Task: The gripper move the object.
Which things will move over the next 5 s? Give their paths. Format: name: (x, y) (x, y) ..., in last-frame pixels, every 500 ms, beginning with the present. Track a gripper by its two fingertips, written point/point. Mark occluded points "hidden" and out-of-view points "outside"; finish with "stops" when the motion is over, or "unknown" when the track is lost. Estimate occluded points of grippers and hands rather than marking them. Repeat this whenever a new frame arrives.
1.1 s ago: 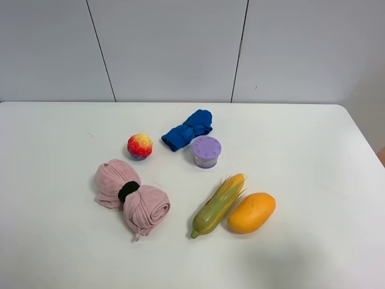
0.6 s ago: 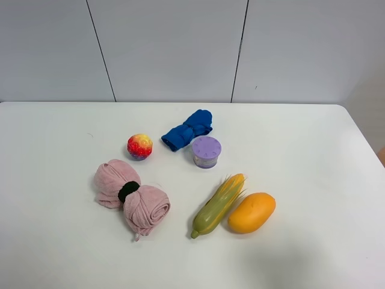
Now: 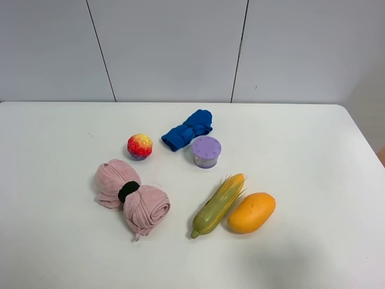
red and yellow ball: (140, 147) (140, 147) (140, 147) (140, 147) (140, 147) (140, 147) (140, 147) (140, 147) (137, 143) (189, 105) (250, 106)
black robot gripper: outside outside outside outside (117, 122)/(120, 115) (144, 136)/(147, 128) (150, 141)/(151, 132) (152, 154)/(152, 141) (149, 151)/(151, 138) (201, 117)/(201, 104) (263, 120)/(261, 106)

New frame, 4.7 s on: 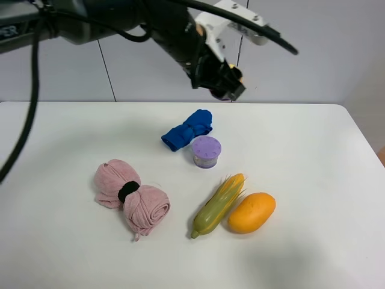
red and yellow ball: (227, 81) (265, 125) (254, 151) (252, 156) stops
black robot gripper: (240, 95)/(239, 81) (279, 140)/(276, 125) (267, 165)/(264, 150) (266, 171)/(263, 154) (262, 156)/(259, 139) (241, 89)/(241, 73) (225, 39)/(227, 23) outside outside outside outside

